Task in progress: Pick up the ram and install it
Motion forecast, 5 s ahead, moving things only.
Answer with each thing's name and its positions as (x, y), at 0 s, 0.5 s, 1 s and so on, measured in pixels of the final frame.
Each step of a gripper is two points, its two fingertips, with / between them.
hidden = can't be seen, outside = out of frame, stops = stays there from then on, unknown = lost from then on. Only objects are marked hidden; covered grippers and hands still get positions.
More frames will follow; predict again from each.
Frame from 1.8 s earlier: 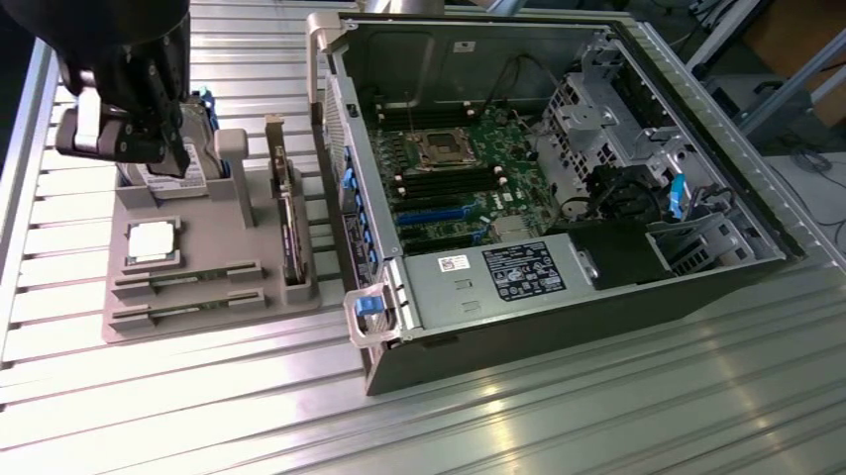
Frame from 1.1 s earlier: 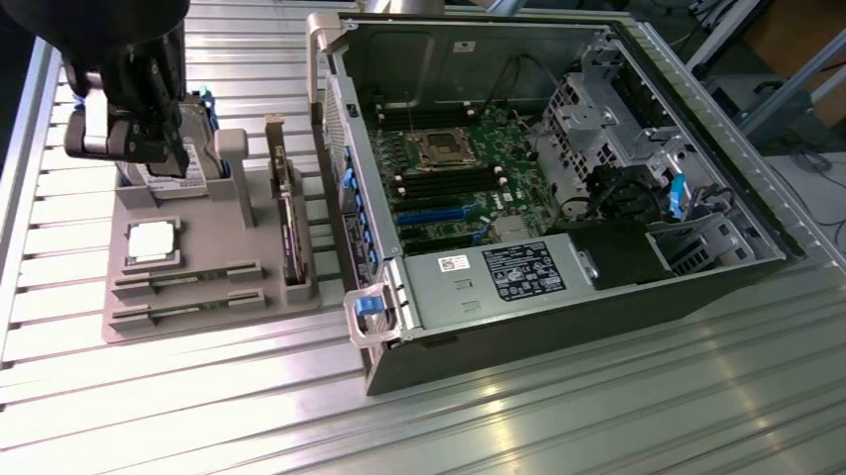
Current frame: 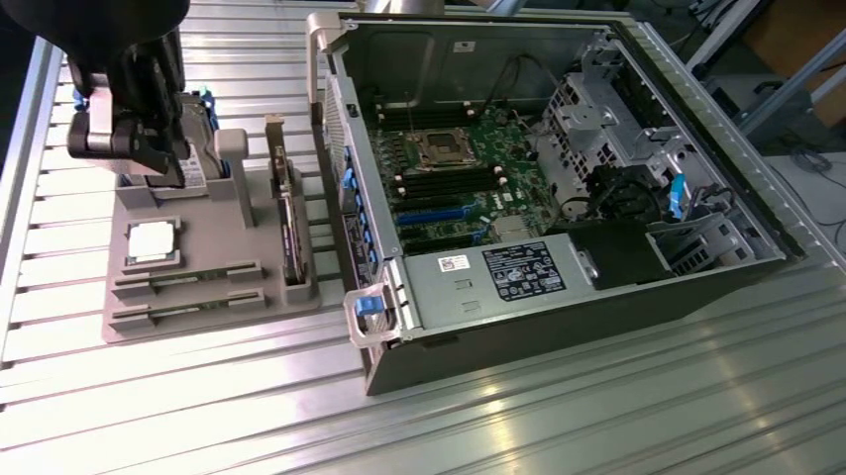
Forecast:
gripper: (171, 151)/(168, 167) (172, 144)/(167, 175) (175, 153)/(171, 183) (178, 162)/(174, 192) (181, 170)/(177, 199) (184, 177)/(180, 205) (186, 184)/(183, 212) (189, 190)/(185, 218) (191, 195)/(187, 223) (192, 199)/(189, 226) (194, 204)/(191, 231)

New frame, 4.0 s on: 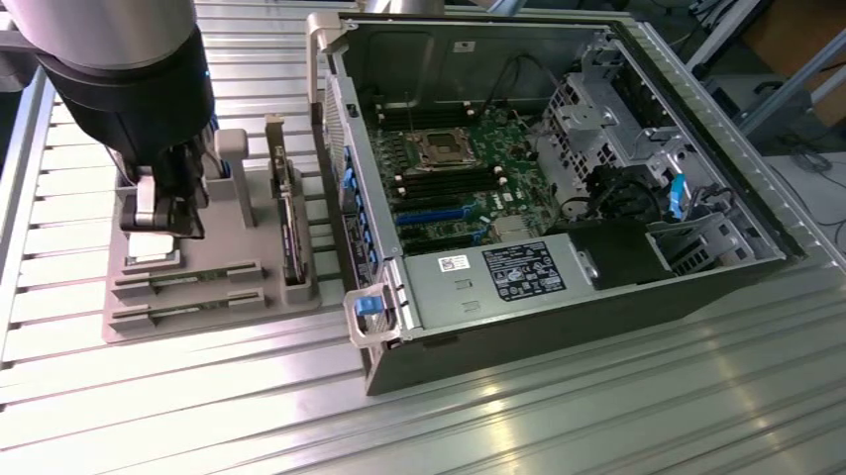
gripper: (191, 195)/(187, 223) (192, 199)/(189, 226) (194, 204)/(191, 231) (196, 210)/(193, 237) (198, 214)/(195, 240) (199, 218)/(197, 244) (201, 223)/(198, 248) (202, 225)/(199, 251) (203, 228)/(201, 253) (205, 231)/(202, 256) (206, 235)/(203, 260)

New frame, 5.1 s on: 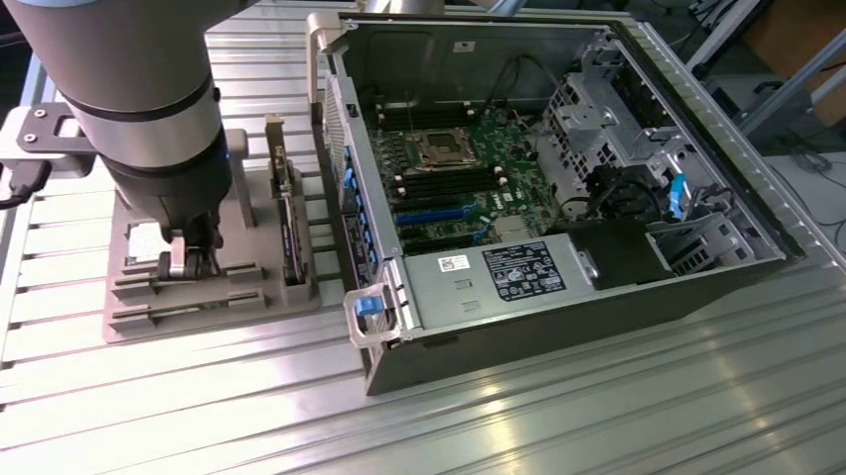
gripper: (206, 236)/(204, 261) (208, 239)/(205, 264) (209, 242)/(207, 267) (210, 245)/(208, 270) (212, 249)/(209, 273) (213, 253)/(211, 276) (214, 256)/(212, 279) (215, 258)/(213, 282) (212, 251)/(210, 275) (206, 257)/(204, 281) (202, 267)/(202, 292)

